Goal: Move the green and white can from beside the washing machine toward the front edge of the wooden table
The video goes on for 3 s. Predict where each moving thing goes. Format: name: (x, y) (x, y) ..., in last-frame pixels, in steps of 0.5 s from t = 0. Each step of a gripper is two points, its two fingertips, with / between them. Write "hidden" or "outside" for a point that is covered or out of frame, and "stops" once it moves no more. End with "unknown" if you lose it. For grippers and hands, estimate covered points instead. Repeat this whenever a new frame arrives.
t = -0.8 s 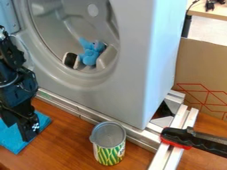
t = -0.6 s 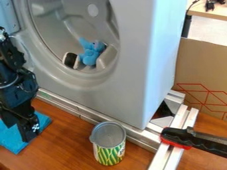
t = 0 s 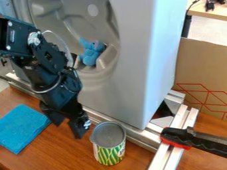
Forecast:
green and white can: (109, 143) (109, 143) (109, 143) (92, 157) (78, 165) (69, 168) (69, 168)
black robot gripper: (57, 126)/(78, 138) (77, 124)/(99, 132) (83, 132)/(104, 140) (61, 152)/(82, 162) (47, 156)/(69, 166) (41, 147)/(63, 155) (40, 124)/(61, 130)

